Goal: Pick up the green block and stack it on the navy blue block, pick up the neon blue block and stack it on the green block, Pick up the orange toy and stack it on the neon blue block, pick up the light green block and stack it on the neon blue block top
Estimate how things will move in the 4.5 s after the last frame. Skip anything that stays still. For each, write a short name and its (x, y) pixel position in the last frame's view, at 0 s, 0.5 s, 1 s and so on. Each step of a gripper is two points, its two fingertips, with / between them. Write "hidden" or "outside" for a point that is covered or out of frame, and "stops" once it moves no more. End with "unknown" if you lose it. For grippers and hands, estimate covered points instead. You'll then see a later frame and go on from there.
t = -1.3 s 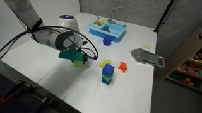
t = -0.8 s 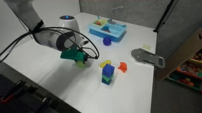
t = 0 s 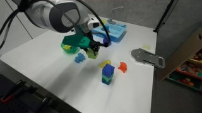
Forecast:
light green block: (92, 53) (102, 49) (109, 54) (108, 62) (107, 64) stops
gripper: (96, 55)/(88, 54) (105, 51)/(97, 49) (112, 57)/(104, 54) (113, 66)/(104, 61) (110, 66)/(102, 62) (111, 66)/(103, 62) (112, 67)/(102, 63) (113, 65)/(99, 59) (104, 57)/(90, 51) (87, 48)/(72, 42)

